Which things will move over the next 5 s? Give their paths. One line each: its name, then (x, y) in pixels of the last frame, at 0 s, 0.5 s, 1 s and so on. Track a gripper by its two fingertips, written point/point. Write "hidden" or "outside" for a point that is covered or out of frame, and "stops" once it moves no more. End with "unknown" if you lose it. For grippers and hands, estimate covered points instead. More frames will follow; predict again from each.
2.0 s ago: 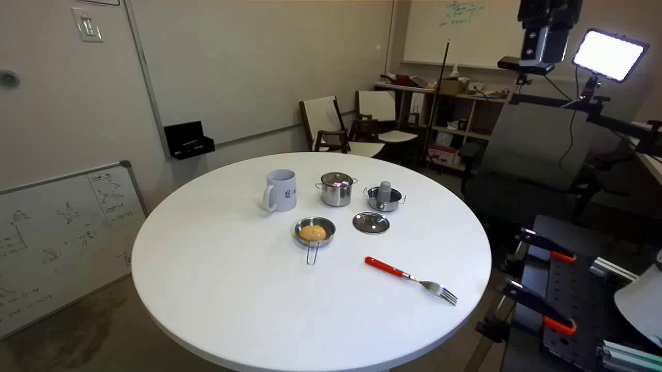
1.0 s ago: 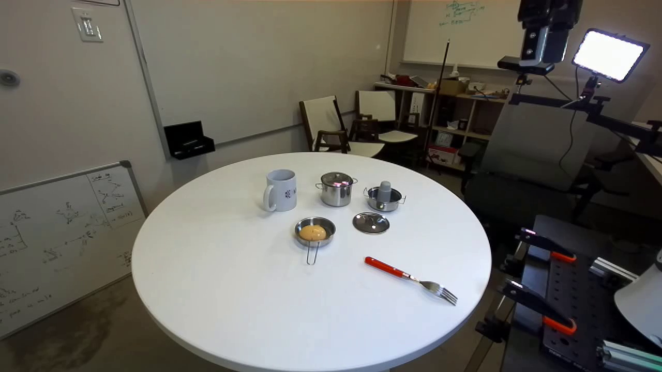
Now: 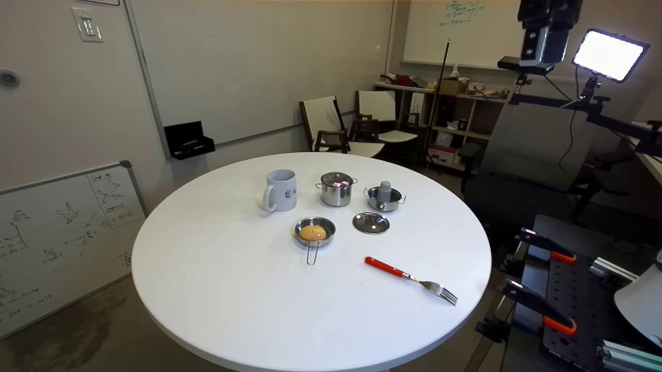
gripper: (547, 63)/(525, 67) (547, 63)/(525, 67) (547, 63)/(525, 67) (547, 63)/(525, 67) (517, 71)/(506, 78) (443, 93)/(436, 100) (429, 106)/(416, 111) (437, 118)/(422, 126) (431, 134)/(412, 140) (424, 147)/(406, 153) (424, 148)/(406, 155)

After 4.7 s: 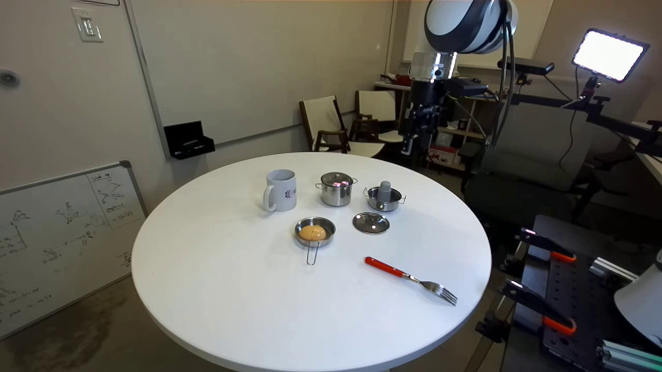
gripper: (424, 147)/(406, 153) (423, 152)/(406, 159) (402, 156)/(389, 164) (388, 170)/(377, 179) (387, 175)/(375, 184) (391, 176)/(376, 185) (396, 179)/(381, 187) (393, 184)/(385, 188) (389, 186)/(389, 186) (389, 182)/(388, 182) (388, 169)/(380, 173)

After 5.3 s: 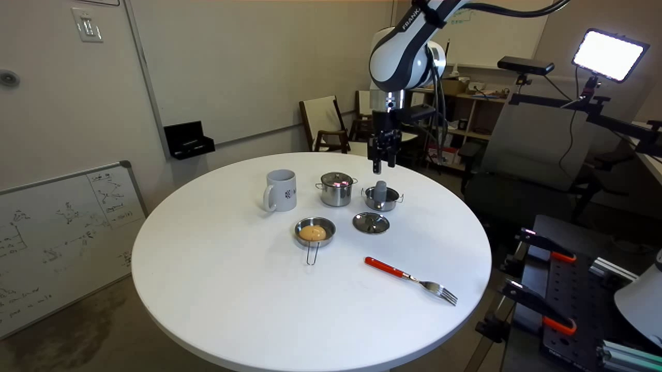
small gray cup: (380, 192) (380, 192) (380, 192) (380, 192) (379, 189) (379, 180) (376, 173) (357, 173) (336, 183) (325, 195) (331, 199)
gripper: (391, 166)/(378, 173) (395, 171)/(379, 179) (392, 179)/(378, 188) (387, 184)/(376, 190) (383, 183)/(378, 187) (382, 175)/(376, 178) (383, 162)/(378, 165) (360, 163)/(356, 166) (338, 173)/(336, 175) (329, 185)/(328, 188) (330, 190)/(330, 194)

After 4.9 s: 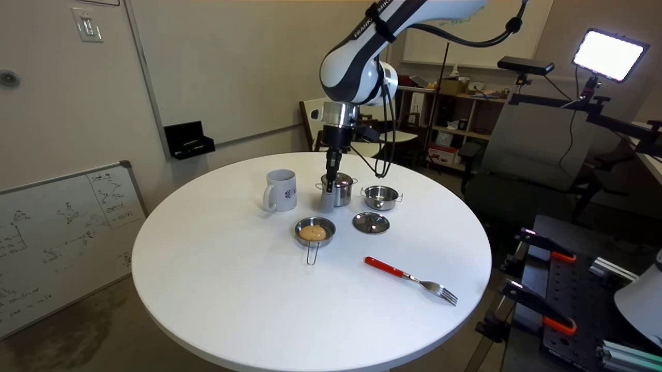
small gray cup: (328, 199) (340, 199) (363, 196) (363, 205) (357, 216) (351, 219) (350, 222) (349, 225) (347, 226) stops
gripper: (331, 190)/(330, 193) (339, 190)/(339, 192) (366, 184)/(368, 184) (362, 195)/(363, 194) (355, 208)/(357, 208) (350, 210)/(351, 209) (349, 213)/(350, 211) (349, 216)/(350, 215) (350, 218)/(351, 216) (349, 217)/(349, 214) (348, 207)/(346, 205)

